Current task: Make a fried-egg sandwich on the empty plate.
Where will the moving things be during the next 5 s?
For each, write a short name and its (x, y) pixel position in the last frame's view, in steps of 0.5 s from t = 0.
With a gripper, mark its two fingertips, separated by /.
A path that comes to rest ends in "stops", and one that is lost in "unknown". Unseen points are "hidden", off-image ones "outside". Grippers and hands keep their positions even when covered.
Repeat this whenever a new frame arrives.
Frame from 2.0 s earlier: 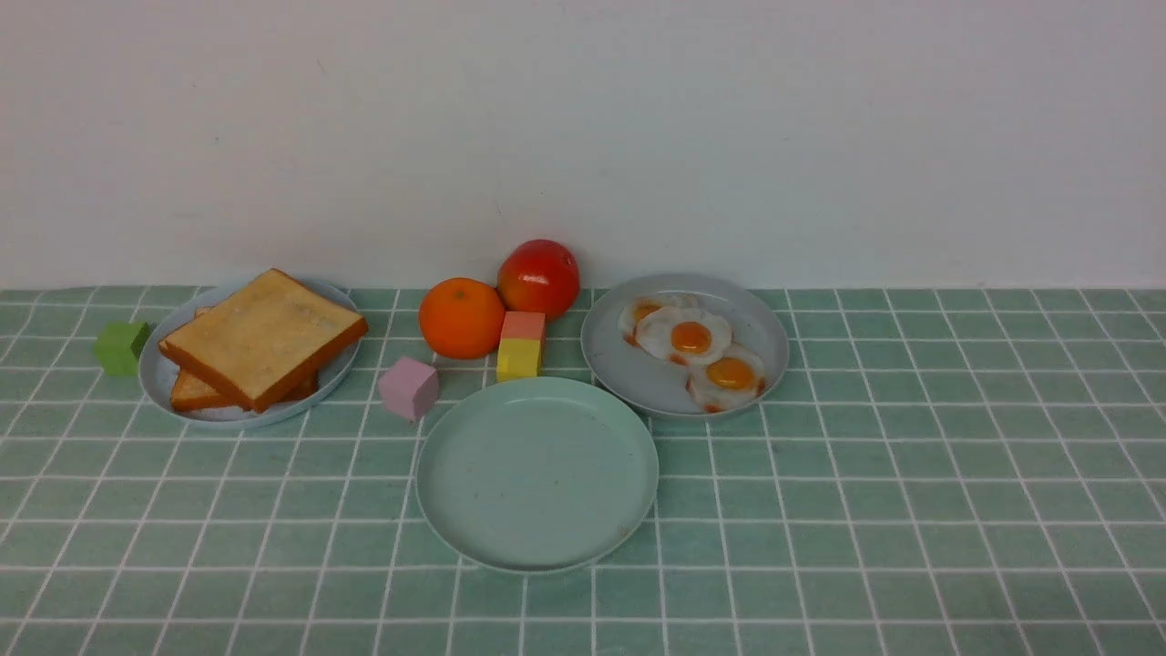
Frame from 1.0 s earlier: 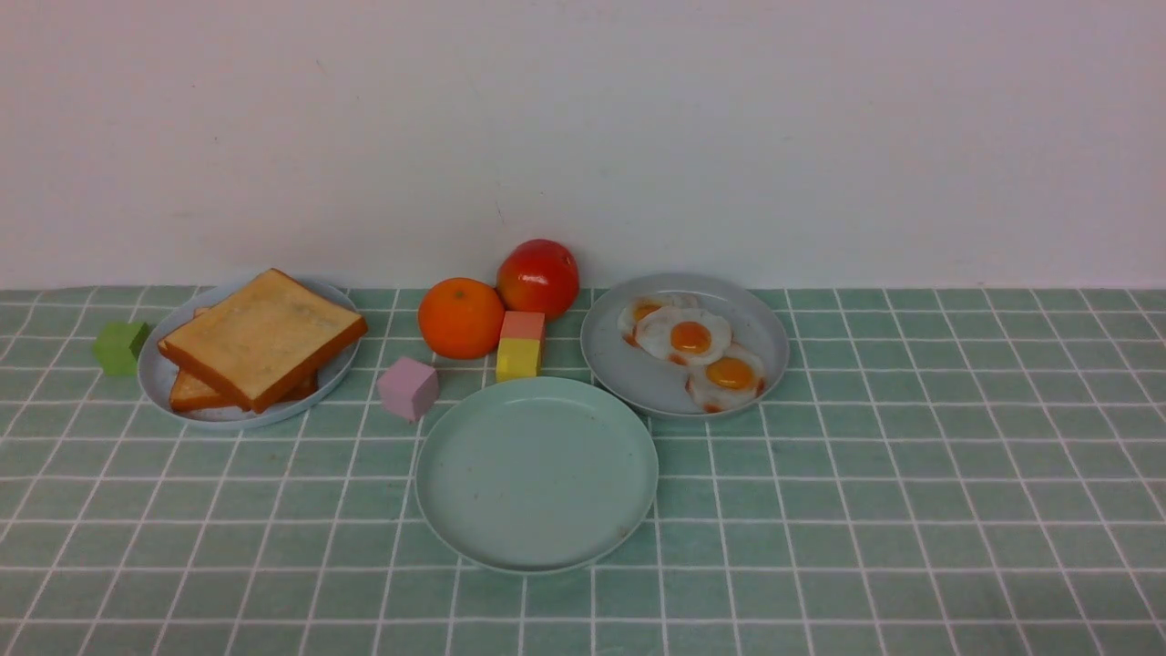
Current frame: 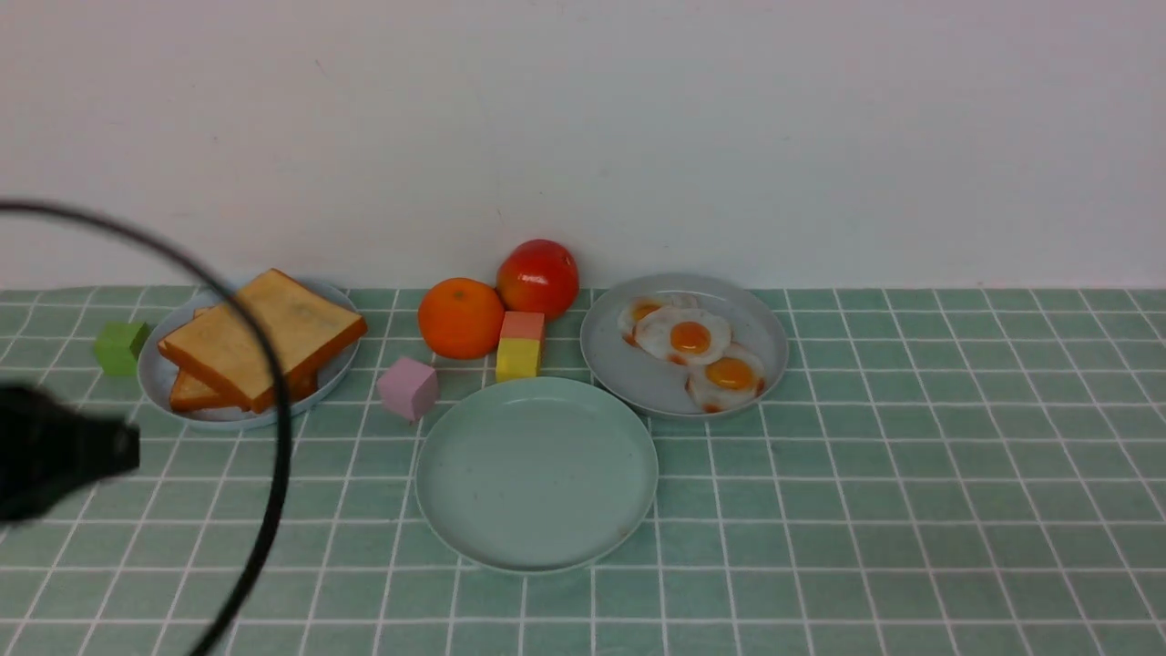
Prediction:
toast slice: (262, 337) (262, 337) (262, 335) (262, 324) (255, 277) (552, 436) (548, 465) (545, 483) stops
robot's left gripper: (123, 454)/(123, 454) (239, 361)/(239, 361) (250, 327)/(294, 347) (260, 349)/(303, 370) (268, 289)/(276, 292) (548, 458)/(554, 466) (545, 472)/(560, 498) (501, 412)/(540, 450) (130, 482)/(130, 482) (21, 574)/(21, 574) (27, 579)/(27, 579)
robot's right gripper: outside (1126, 532)/(1126, 532) (1125, 462)/(1127, 461) (1118, 467)/(1121, 465) (1118, 505)/(1122, 502) (1120, 518)/(1126, 513) (1124, 620)/(1149, 596) (992, 534)/(1041, 511) (748, 361)/(789, 356) (703, 310)/(737, 321) (702, 303)/(735, 314)

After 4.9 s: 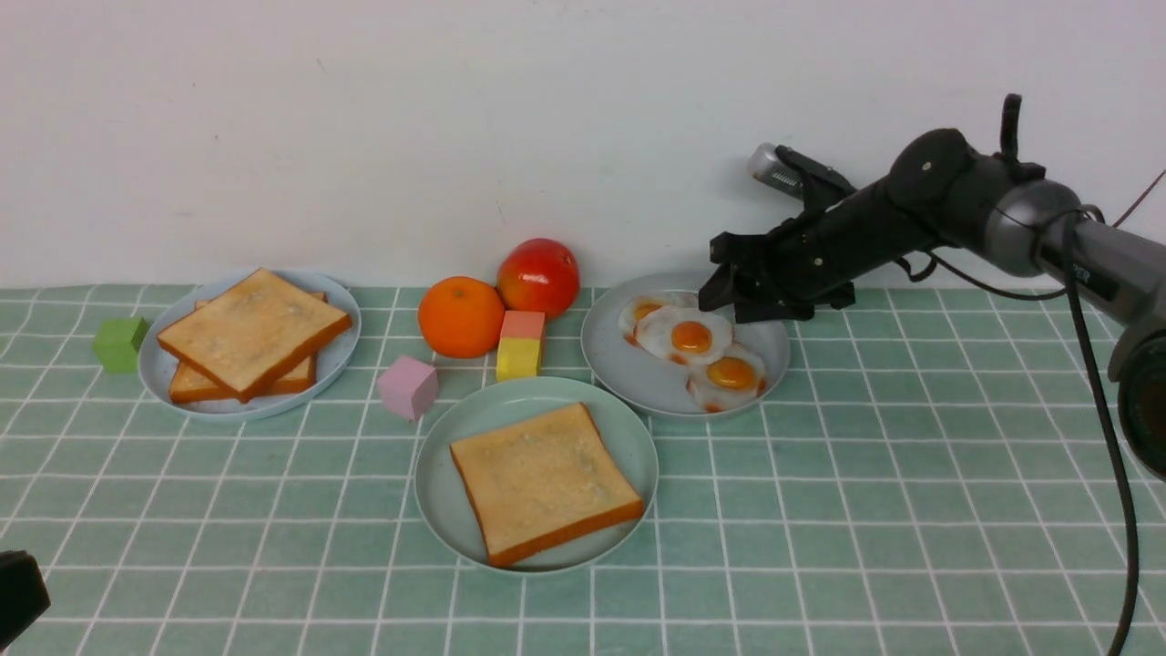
toast slice: (253, 333) (253, 333) (253, 333) (253, 333) (253, 333) (253, 333) (253, 333) (253, 333) (253, 333) (244, 328) (221, 315)
fried egg: (685, 335) (685, 335) (680, 325) (631, 346) (582, 395) (553, 449) (536, 481) stops
robot's left gripper: (27, 579)/(27, 579) (27, 579)/(27, 579) (23, 576)/(23, 576) outside outside outside (3, 647)/(13, 650) (263, 507)/(263, 507) (249, 339)/(255, 340) (251, 341)/(294, 364) (264, 345)/(278, 353)
robot's right gripper: (702, 302)/(735, 313) (699, 311)/(730, 323) (706, 317)/(717, 322) (710, 220)/(716, 222) (547, 361)/(553, 363) (549, 408)/(556, 412) (640, 365)/(682, 380) (953, 261)/(953, 261) (1094, 277)/(1096, 276) (1100, 319)/(1102, 317) (1081, 347)/(1084, 345)

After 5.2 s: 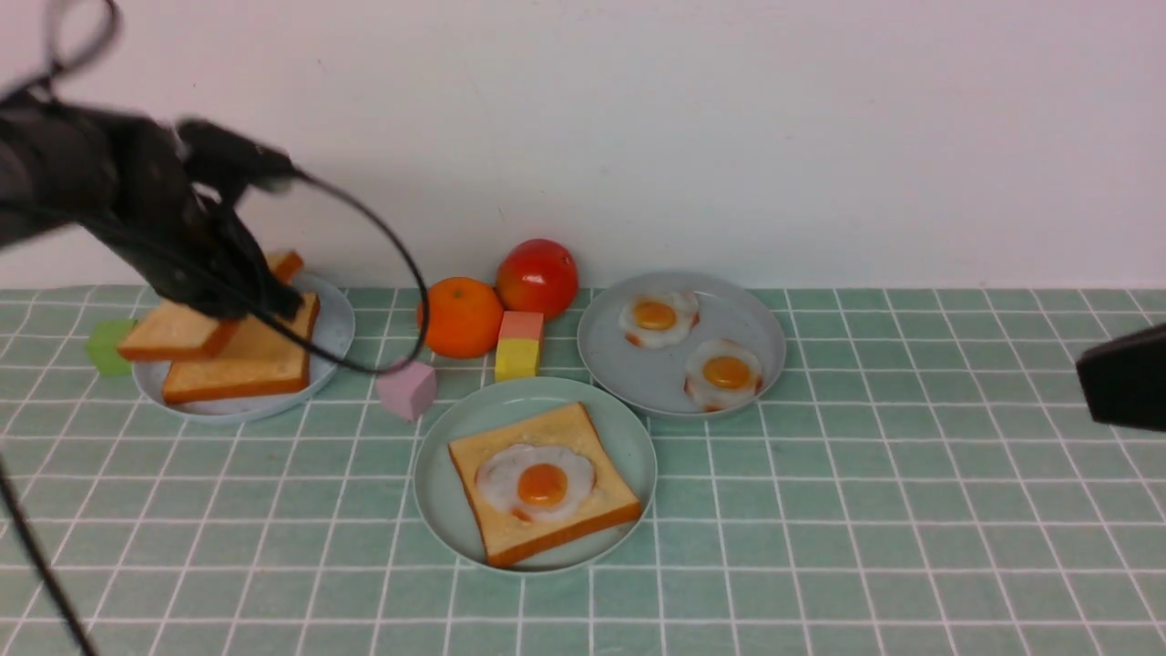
toast slice: (211, 310) (508, 459) (527, 459) stops
robot's left gripper: (243, 305)/(247, 307) (510, 467)/(513, 472) (542, 479)/(544, 484) (551, 489)/(558, 505) (540, 445)/(570, 501) (452, 387)/(452, 387) (124, 636)/(124, 636) outside stops
robot's right gripper: (1092, 381)/(1095, 378) outside outside outside outside outside outside outside outside outside outside

